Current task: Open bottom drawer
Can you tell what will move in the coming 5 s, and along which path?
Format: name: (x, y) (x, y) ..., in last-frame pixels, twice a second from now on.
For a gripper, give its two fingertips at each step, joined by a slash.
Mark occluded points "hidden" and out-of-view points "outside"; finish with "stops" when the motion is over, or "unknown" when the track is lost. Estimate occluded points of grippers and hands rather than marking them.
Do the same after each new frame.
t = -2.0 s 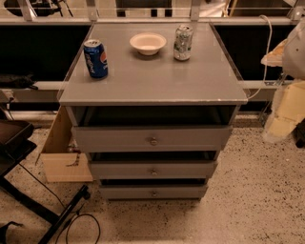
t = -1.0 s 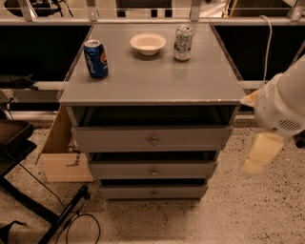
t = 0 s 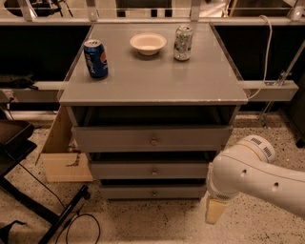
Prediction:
robot gripper: (210, 223)/(209, 165) (206, 225)/(205, 169) (193, 231)/(194, 180) (184, 232)/(186, 185) (183, 224)/(185, 181) (183, 222)/(185, 180) (182, 227)/(184, 185) (181, 222)/(184, 183) (178, 215)/(181, 179) (177, 208)/(179, 181) (178, 195)/(179, 189)

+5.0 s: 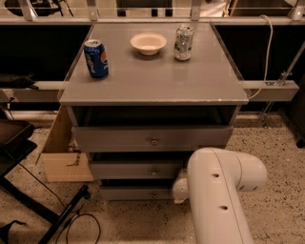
grey wooden drawer with knob: (153, 190) (154, 193) (154, 194) (153, 195) (153, 195) (153, 195) (153, 195) (153, 196) stops
robot gripper: (178, 195)/(179, 189) (180, 196)/(181, 193) (182, 200)/(182, 196) (182, 200)/(182, 197) (182, 201)/(183, 198) (182, 202)/(183, 198) (182, 202)/(183, 199) (183, 203)/(183, 199) (183, 203)/(183, 200) (184, 205)/(185, 202) (186, 207)/(187, 204)

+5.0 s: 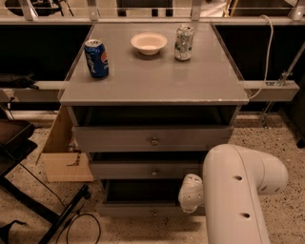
robot gripper: (186, 207)/(187, 204) (187, 208)/(187, 205) (188, 211)/(188, 207) (188, 212)/(189, 209) (189, 219)/(190, 206) (190, 227)/(190, 201) (191, 236)/(191, 196) (195, 235)/(194, 211) (196, 226)/(195, 220) stops

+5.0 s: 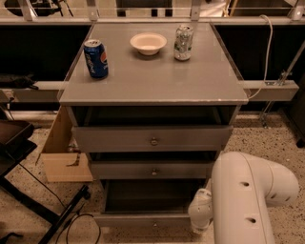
robot gripper: (196, 224)/(195, 221) (196, 224)/(195, 220) (196, 223)/(195, 220) (196, 222)/(195, 219) (196, 221)/(195, 218) (196, 220)/(195, 216) (196, 219)/(195, 215) (196, 218)/(195, 215) (196, 219)/(195, 214) (196, 221)/(195, 213) (197, 238)/(196, 205)

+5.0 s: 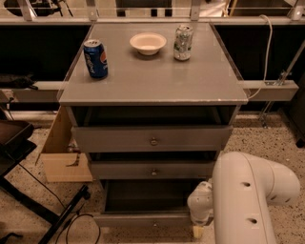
grey wooden drawer with knob: (153, 203) (153, 203) (153, 203) (153, 203) (153, 203) (153, 203) (153, 204) (154, 208) (153, 213) (154, 215) (154, 218)
robot gripper: (197, 238)/(196, 205) (198, 242)/(196, 203) (197, 242)/(196, 202) (192, 241)/(193, 200) (189, 241)/(191, 200) (188, 241)/(191, 205) (189, 227)/(190, 217) (189, 228)/(191, 222) (191, 234)/(192, 229) (191, 242)/(194, 223) (193, 242)/(196, 222)

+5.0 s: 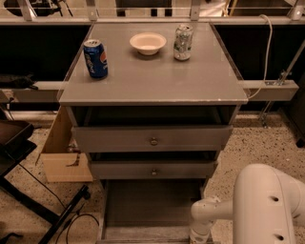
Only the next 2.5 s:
robot gripper: (193, 242)/(196, 222) (193, 242)/(196, 222) (193, 242)/(196, 222) (196, 242)/(199, 223) (207, 242)/(207, 227) (213, 242)/(212, 230)

